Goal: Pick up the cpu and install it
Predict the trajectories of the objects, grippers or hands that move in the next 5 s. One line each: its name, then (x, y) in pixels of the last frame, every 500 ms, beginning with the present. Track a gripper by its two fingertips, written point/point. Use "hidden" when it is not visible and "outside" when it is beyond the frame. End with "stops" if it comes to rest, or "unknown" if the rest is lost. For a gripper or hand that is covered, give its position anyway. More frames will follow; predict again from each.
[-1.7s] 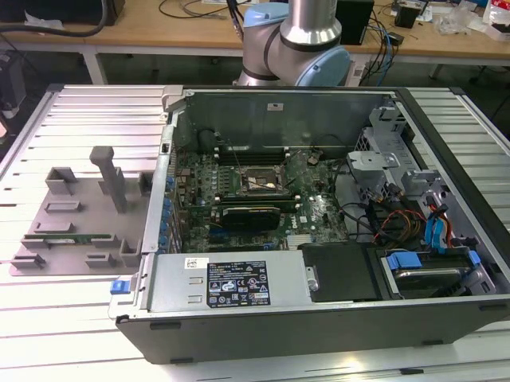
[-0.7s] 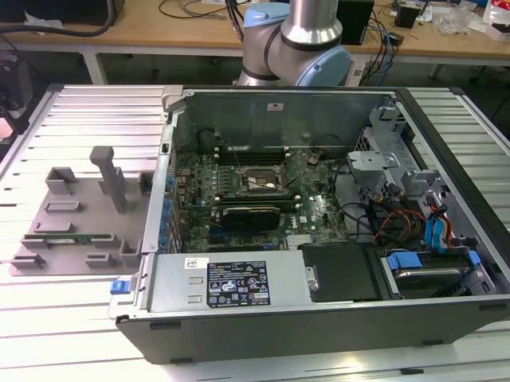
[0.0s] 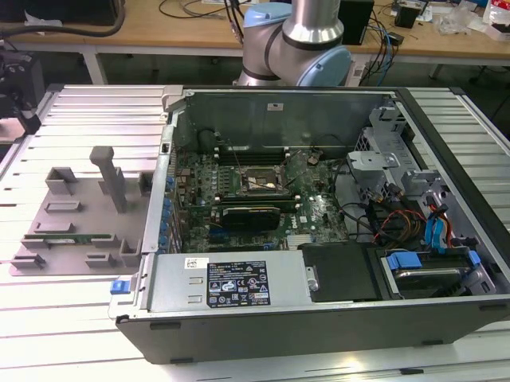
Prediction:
square silver CPU: (6, 131) (16, 131) (26, 131) (38, 131) (50, 131) (60, 131) (70, 131) (81, 131) (95, 131) (111, 131) (126, 131)
gripper: (38, 137)/(3, 137) (45, 137)/(10, 137) (58, 137)/(23, 137) (71, 137)/(37, 137) (79, 137)/(44, 137) (88, 137)/(54, 136) (98, 137)/(64, 136) (108, 137)/(74, 136) (118, 137)/(84, 136) (129, 137)/(95, 136) (146, 136)/(112, 136)

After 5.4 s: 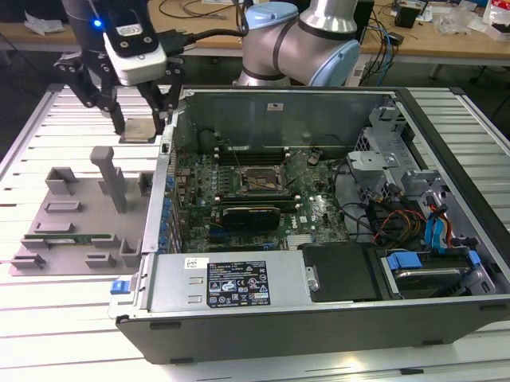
square silver CPU: (139, 131) (156, 131) (174, 131) (192, 131) (209, 131) (229, 131) (240, 132) (242, 133) (242, 138) (242, 142) (244, 146)
gripper: (162, 136)/(129, 136) (180, 136)/(147, 136) (199, 136)/(167, 136) (215, 136)/(183, 135) (230, 136)/(197, 135) (249, 135)/(217, 135) (259, 135)/(227, 135) (259, 139)/(227, 138) (258, 142)/(227, 142) (258, 147)/(227, 147) (259, 151)/(229, 151)

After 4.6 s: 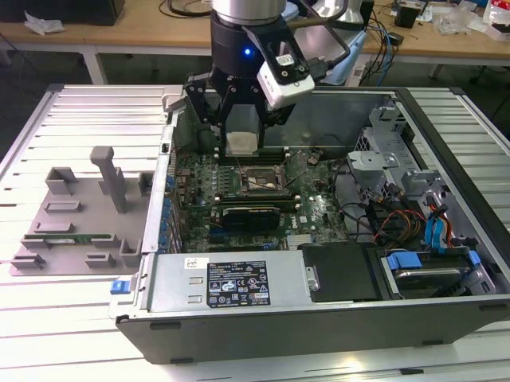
square silver CPU: (242, 143) (245, 147) (247, 147) (249, 145) (249, 142) (249, 139) (250, 138) (252, 139) (255, 139) stops
gripper: (258, 148)/(227, 148) (260, 151)/(230, 151) (263, 150)/(233, 150) (263, 147)/(234, 147) (263, 143)/(234, 143) (263, 142)/(235, 142) (263, 140)/(235, 140) (264, 141)/(237, 141) (268, 143)/(241, 144) (271, 142)/(245, 143) (272, 139)/(246, 140)

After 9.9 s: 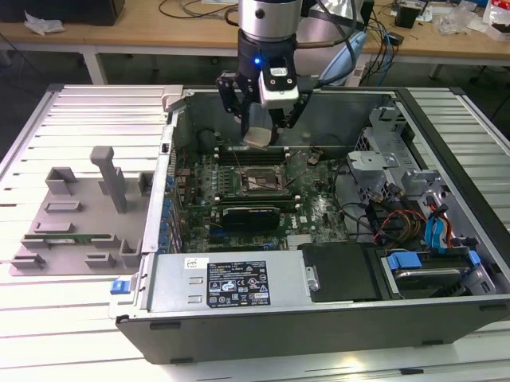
gripper: (272, 143)/(247, 137) (272, 144)/(248, 136) (271, 145)/(248, 136) (271, 146)/(249, 135) (270, 147)/(250, 134) (269, 147)/(251, 134) (268, 148)/(253, 133) (267, 149)/(255, 133) (265, 150)/(256, 133) stops

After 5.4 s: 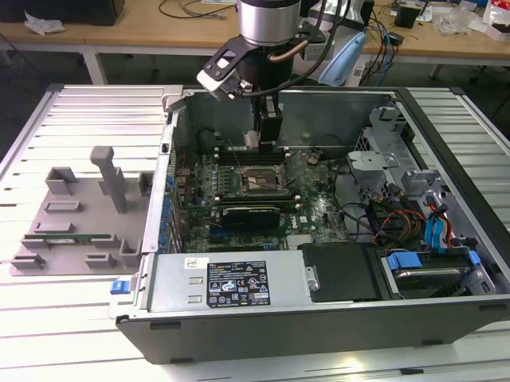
square silver CPU: (257, 140) (257, 142) (257, 144) (257, 146) (257, 148) (257, 152) (257, 155) (259, 161) (261, 166) (262, 168) (262, 169)
gripper: (264, 153)/(260, 135) (264, 153)/(260, 135) (264, 157)/(260, 139) (263, 159)/(259, 142) (263, 161)/(259, 143) (263, 163)/(259, 146) (262, 168)/(259, 151) (263, 174)/(259, 156) (268, 178)/(264, 161) stops

